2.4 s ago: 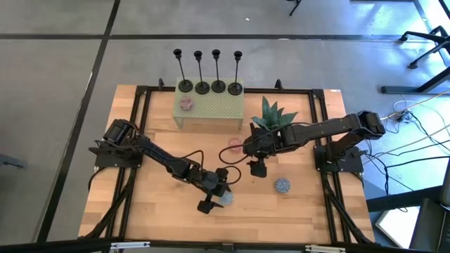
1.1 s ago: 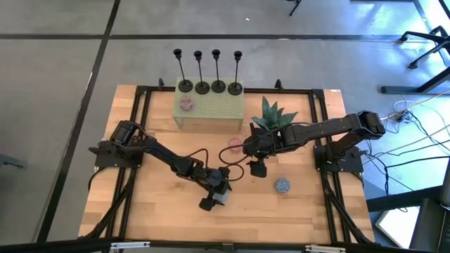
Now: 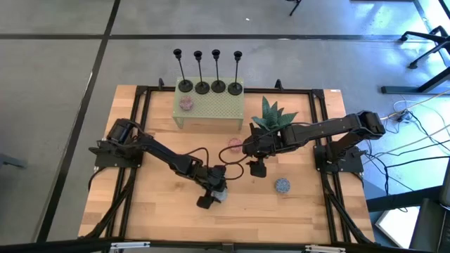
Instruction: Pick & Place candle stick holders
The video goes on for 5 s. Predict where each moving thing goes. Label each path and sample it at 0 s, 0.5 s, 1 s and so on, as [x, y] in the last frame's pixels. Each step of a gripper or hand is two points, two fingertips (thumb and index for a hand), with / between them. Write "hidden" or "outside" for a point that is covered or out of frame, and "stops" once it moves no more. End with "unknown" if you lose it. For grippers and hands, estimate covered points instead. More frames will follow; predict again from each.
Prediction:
light blue candle tin: [220, 195] [214, 156] [207, 122] [203, 109] [202, 104] stops
robot's left gripper: [226, 190]/[221, 201] [220, 151]/[220, 165] [207, 111]/[214, 123] [201, 100]/[210, 110] [200, 97]/[209, 107] [201, 93]/[211, 103] [207, 91]/[217, 102] [197, 117]/[204, 132] [194, 136]/[200, 151] stops
robot's right gripper: [247, 164]/[248, 150] [246, 164]/[247, 150] [246, 164]/[247, 150] [245, 164]/[246, 150] [245, 164]/[246, 150] [245, 164]/[246, 150] [244, 164]/[245, 150] [244, 164]/[245, 150] [237, 158]/[240, 145] [235, 151]/[239, 138] [232, 151]/[237, 139]

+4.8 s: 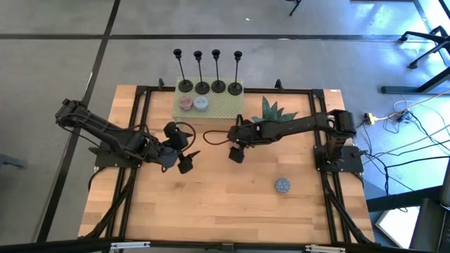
bright pink candle tin: [236, 145] [236, 145] [236, 145] [236, 145] hidden hidden hidden hidden [232, 144] [232, 144] [230, 138]

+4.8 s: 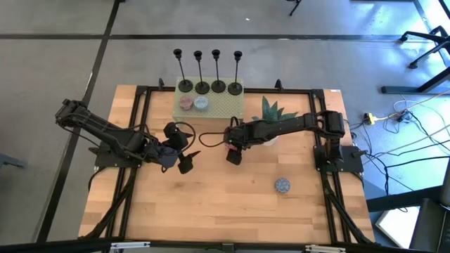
bright pink candle tin: [231, 144] [227, 129] [223, 114] [219, 105] [215, 104] stops
hand on the left: outside outside outside outside outside outside outside outside [39, 17]/[37, 21] [25, 45]/[26, 50] outside
hand on the right: outside outside outside outside outside outside outside outside [79, 18]/[84, 21] [75, 42]/[80, 44] [64, 85]/[70, 87]
robot's right gripper: [231, 152]/[235, 142] [227, 158]/[232, 147] [217, 125]/[224, 113] [216, 108]/[223, 97] [216, 110]/[223, 99] [219, 118]/[225, 104] [241, 154]/[245, 138] [282, 175]/[289, 161] [297, 174]/[302, 160] [286, 178]/[291, 164] [283, 187]/[289, 175]

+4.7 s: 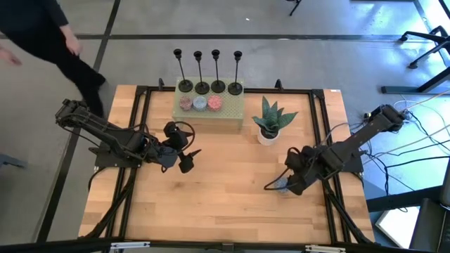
dark blue patterned candle tin: [282, 186] [282, 186] [282, 186] [282, 186] [282, 186] [282, 186] [278, 181] [258, 157] [238, 133] [235, 105] [234, 104]
hand on the right: [72, 53]/[77, 56] [59, 106]/[65, 108] [39, 179]/[48, 178] [20, 224]/[31, 222] outside outside outside outside outside outside outside
robot's right gripper: [288, 178]/[294, 165] [281, 188]/[287, 176] [281, 187]/[287, 175] [278, 190]/[285, 179] [277, 191]/[283, 180] [277, 192]/[282, 179] [276, 192]/[281, 181] [256, 184]/[261, 172] [233, 141]/[240, 128] [230, 109]/[238, 98] [229, 109]/[237, 99]

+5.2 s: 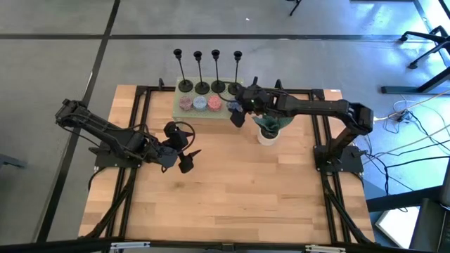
robot's left gripper: [194, 135]/[201, 150] [194, 135]/[201, 150] [194, 135]/[201, 150] [194, 135]/[201, 150] [194, 136]/[201, 151] [195, 136]/[201, 151] [195, 136]/[201, 151] [194, 132]/[201, 147] [181, 129]/[185, 144] [175, 127]/[176, 132] [174, 134]/[174, 137]
robot's right gripper: [229, 109]/[237, 98] [229, 109]/[237, 97] [228, 107]/[236, 96] [236, 114]/[241, 104] [243, 115]/[244, 114] [241, 112]/[242, 111] [239, 110]/[239, 109] [242, 110]/[243, 109] [258, 123]/[258, 122] [272, 132]/[272, 130] [277, 142]/[277, 141]

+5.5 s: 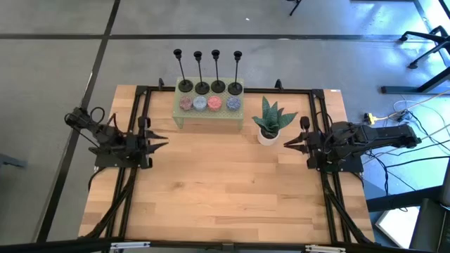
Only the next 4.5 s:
robot's left gripper: [169, 139]/[169, 142] [171, 133]/[172, 136] [174, 127]/[174, 130] [176, 129]/[176, 131] [176, 129]/[177, 132] [178, 133]/[178, 135] stops

